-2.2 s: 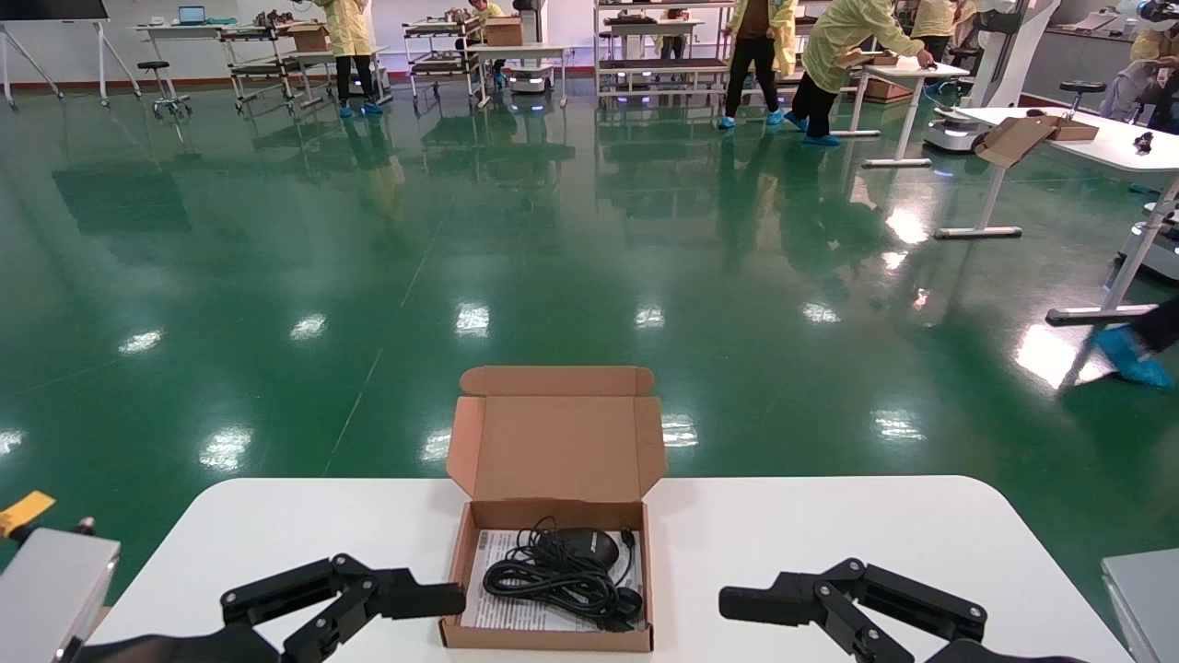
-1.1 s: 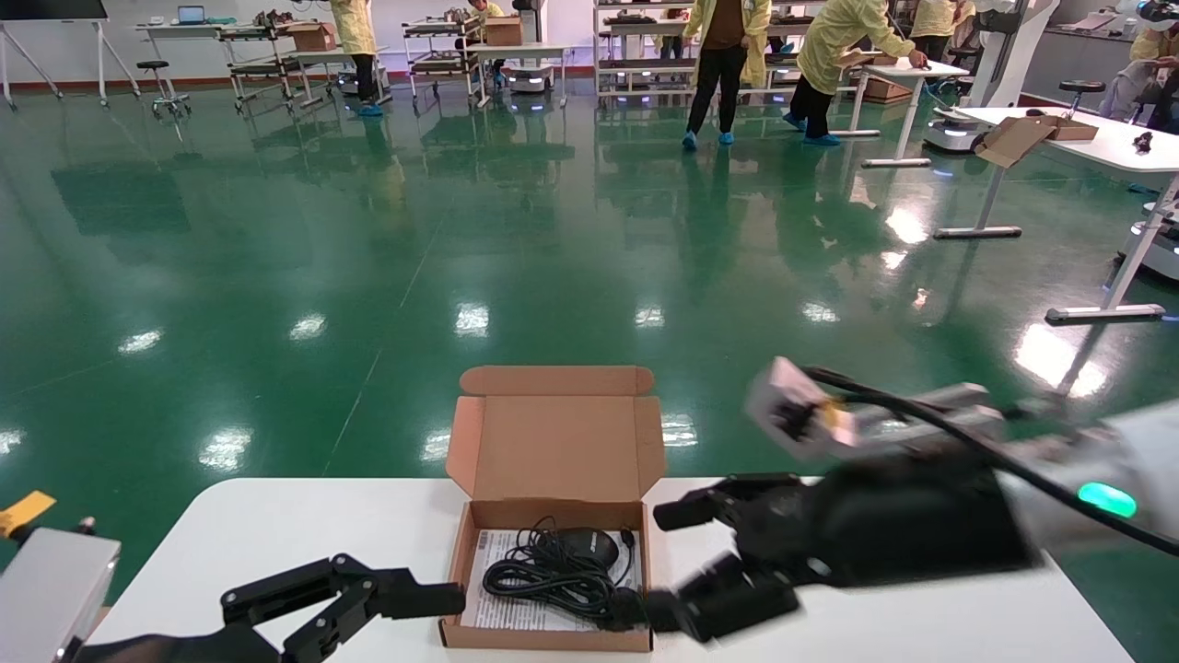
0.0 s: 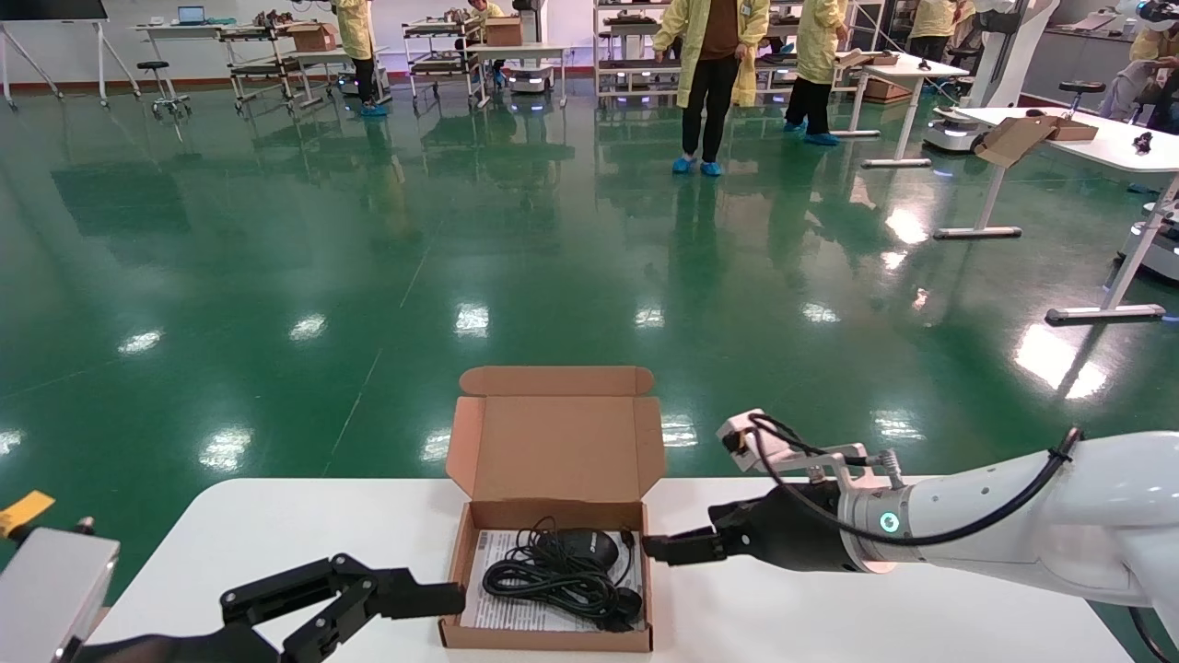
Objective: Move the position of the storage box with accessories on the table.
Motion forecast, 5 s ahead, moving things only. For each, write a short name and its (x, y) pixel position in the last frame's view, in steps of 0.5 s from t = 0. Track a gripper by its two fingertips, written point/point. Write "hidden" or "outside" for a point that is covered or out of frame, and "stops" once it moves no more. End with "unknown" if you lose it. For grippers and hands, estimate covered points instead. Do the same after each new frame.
open cardboard box with accessories: (553, 510) (553, 510) (553, 510) (553, 510) (553, 510) (553, 510) (556, 510) (567, 512) (571, 514) (625, 416) (822, 357)
robot's right gripper: (654, 538)/(706, 517) (651, 530)/(706, 538) (645, 550)/(700, 548) (634, 577)/(691, 564) (631, 582)/(688, 568) (640, 583)/(690, 572) (655, 581)/(686, 574) (677, 573)/(686, 571) (693, 554)/(696, 553) (753, 469)/(757, 468) (917, 417)/(920, 416)

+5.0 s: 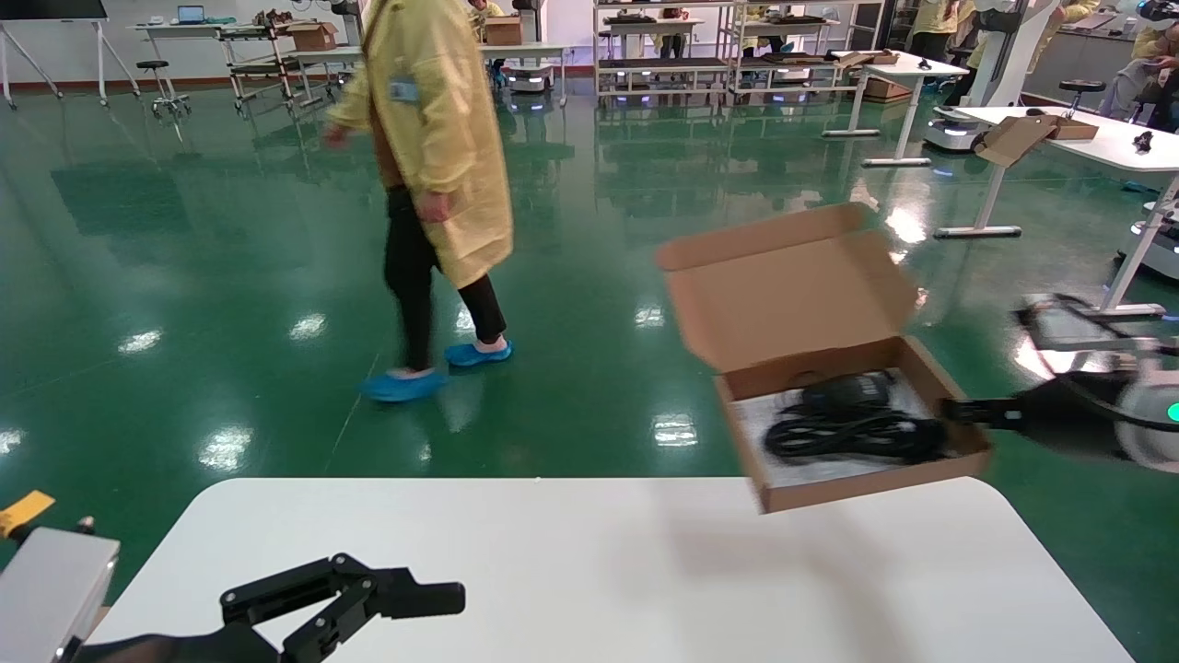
open cardboard box with accessories: (822, 357) (956, 357) (935, 452) (926, 481) (936, 488) (950, 489) (938, 493) (928, 501) stops
robot's right gripper: (917, 417)/(920, 416) (1052, 437)/(1057, 437) (1056, 519)/(1061, 519) (1040, 549)/(1044, 549) (1082, 541)/(1086, 540) (1086, 555)/(1090, 555) (1068, 549)/(1072, 549) (1053, 553)/(1068, 551) (1039, 519)/(1084, 515) (1001, 441)/(1069, 443) (948, 342)/(1010, 360)

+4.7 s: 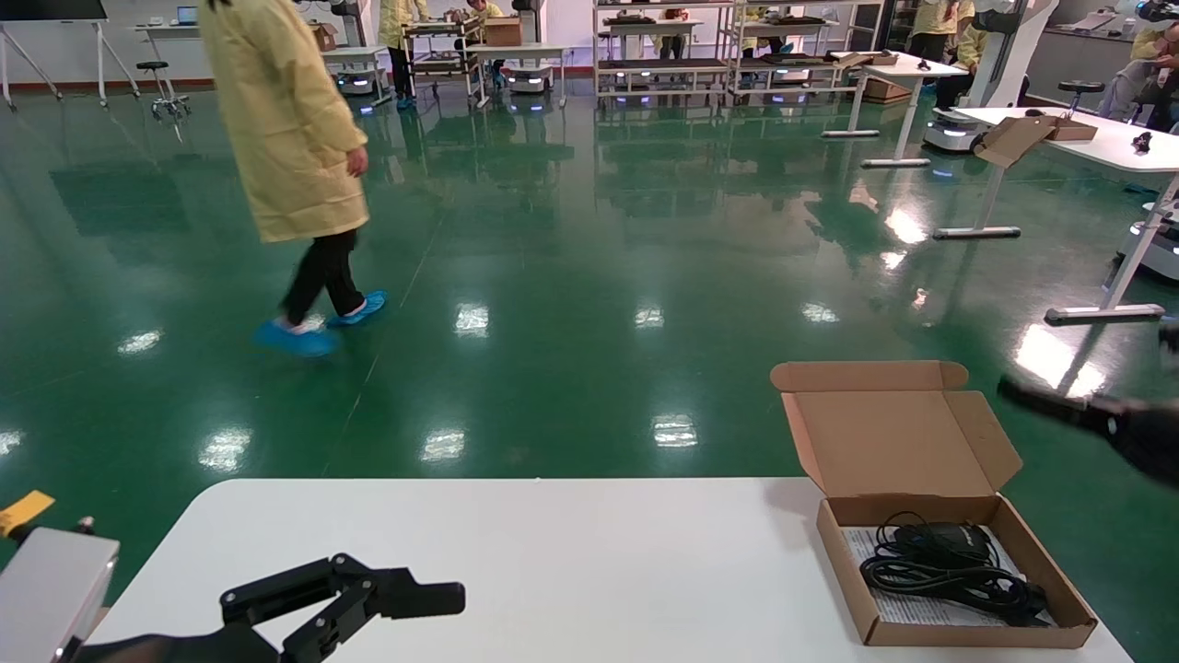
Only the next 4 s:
robot's right gripper: (985, 393)/(1054, 403) (935, 334)/(994, 353) (901, 336)/(956, 350) (834, 352)/(881, 348) (780, 419)/(819, 383) (745, 623)/(763, 507) outside outside outside

